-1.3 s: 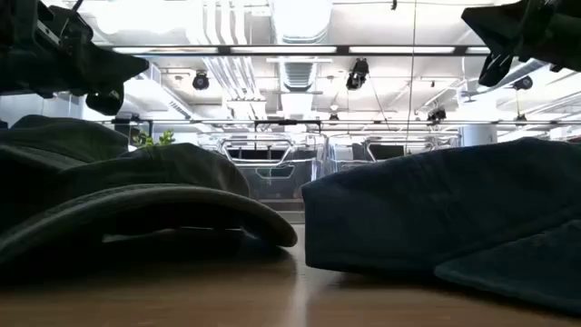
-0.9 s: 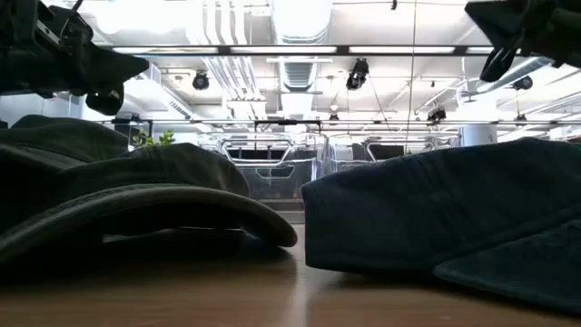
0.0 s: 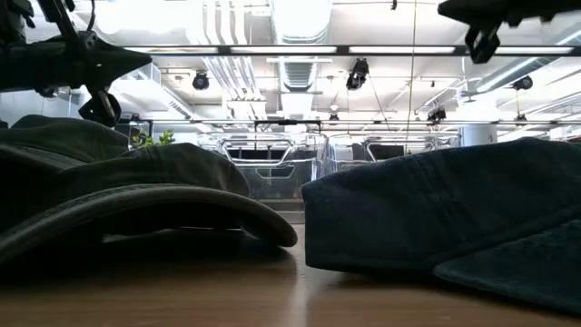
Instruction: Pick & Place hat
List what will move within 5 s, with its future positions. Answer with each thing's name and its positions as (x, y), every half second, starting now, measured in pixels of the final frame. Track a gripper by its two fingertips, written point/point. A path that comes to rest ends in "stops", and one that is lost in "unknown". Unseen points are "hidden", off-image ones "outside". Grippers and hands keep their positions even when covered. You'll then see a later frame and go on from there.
blue denim cap: hidden hidden hidden hidden hidden hidden hidden hidden hidden (561, 36) (483, 25)
blue denim cap: (465, 222) (465, 222) (465, 222) (465, 222) (465, 222) (465, 222) (458, 221) (450, 220) (447, 220) stops
robot's right gripper: (437, 11)/(437, 11) (481, 14)/(481, 14) (557, 27)/(556, 27) outside outside outside outside outside outside outside (499, 9)/(499, 9)

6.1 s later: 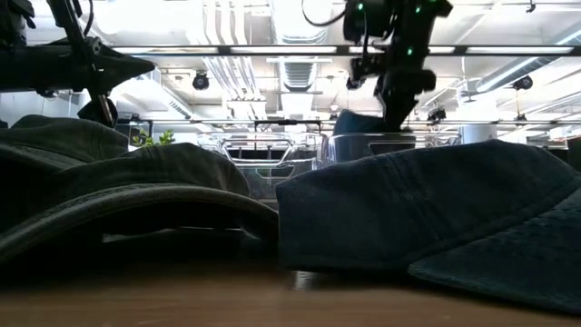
blue denim cap: (370, 149) (365, 171) (373, 178) stops
robot's right gripper: (384, 138)/(384, 138) (376, 152)/(375, 151) (378, 111)/(376, 115) (398, 26)/(388, 44) outside/(450, 33) (420, 10)/(390, 49) (383, 106)/(361, 132) (404, 108)/(376, 135) (485, 85)/(441, 122) (558, 34)/(492, 96) (527, 88)/(463, 126)

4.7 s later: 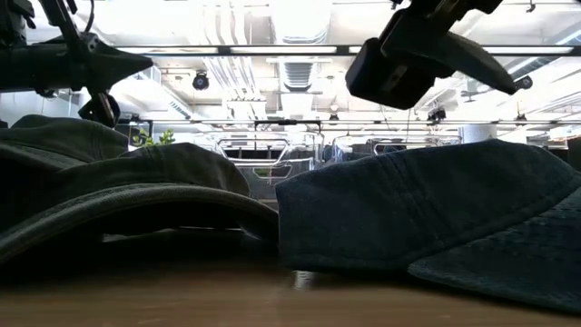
blue denim cap: (445, 220) (445, 220) (445, 220) (495, 230) (477, 232) (447, 121) (431, 40) (380, 47) (362, 75) (364, 116) (372, 163)
robot's right gripper: outside/(505, 84) (534, 108)/(469, 139) (542, 140)/(471, 168) outside/(574, 241) outside (463, 78)/(463, 78) outside (370, 40)/(370, 40) (355, 56)/(355, 56) (360, 107)/(360, 107) (368, 146)/(368, 146)

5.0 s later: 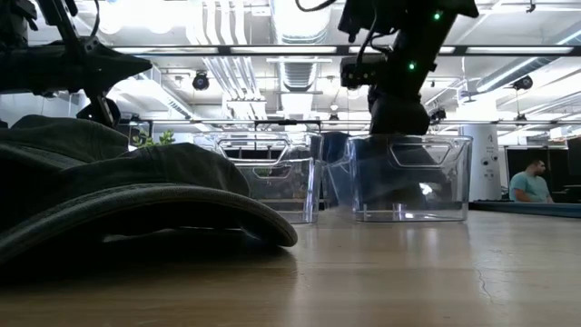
blue denim cap: (372, 163) (374, 149) stops
robot's left gripper: (149, 68)/(149, 68) (149, 67)/(149, 67) (147, 65)/(147, 65) (141, 31)/(141, 31) outside outside outside (36, 40)/(36, 40) outside outside outside
robot's right gripper: (368, 146)/(368, 146) (351, 123)/(352, 119) (347, 95)/(349, 90) outside outside (556, 1)/(556, 1) (556, 17)/(556, 17) (551, 18)/(551, 18) (551, 20)/(551, 20) stops

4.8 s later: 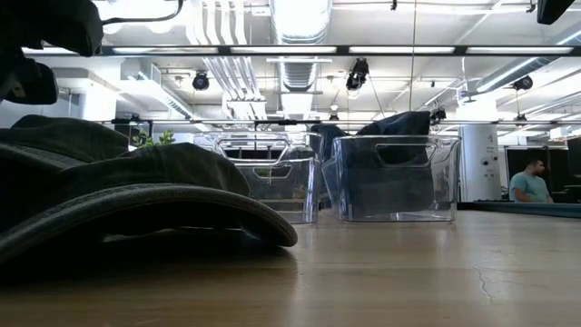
olive green cap: (51, 168) (51, 168) (52, 170) (54, 172) (70, 142) (97, 92) (124, 42) (180, 36) (230, 63) (254, 98) (267, 139)
robot's left gripper: outside outside outside outside outside (2, 38)/(2, 37) outside (174, 25)/(174, 25) (220, 57)/(220, 57) (246, 83)/(246, 83) (257, 140)/(257, 140)
robot's right gripper: (547, 22)/(547, 22) (547, 21)/(546, 21) (546, 20)/(546, 21) (545, 20)/(545, 20) (545, 20)/(545, 20) (545, 20)/(545, 20) (545, 20)/(545, 20) (544, 18)/(544, 19) (543, 18)/(543, 18) (535, 19)/(535, 19) (535, 19)/(535, 19)

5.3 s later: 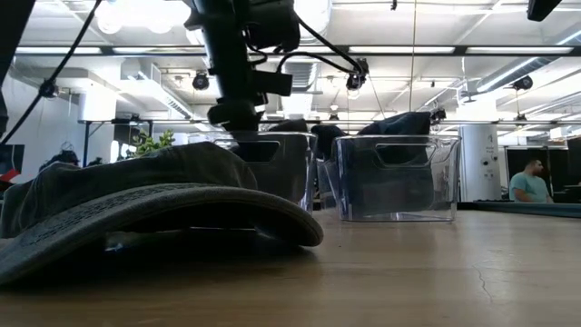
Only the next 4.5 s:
olive green cap: (271, 164) (276, 172) stops
clear plastic bin: (252, 177) (260, 177) stops
robot's left gripper: (261, 157)/(261, 157) (268, 164)/(268, 164) (274, 152)/(273, 157) (273, 80)/(274, 82) outside (207, 19)/outside (189, 101)/(187, 77) (181, 139)/(179, 120) (165, 110)/(149, 60) (154, 147)/(136, 111)

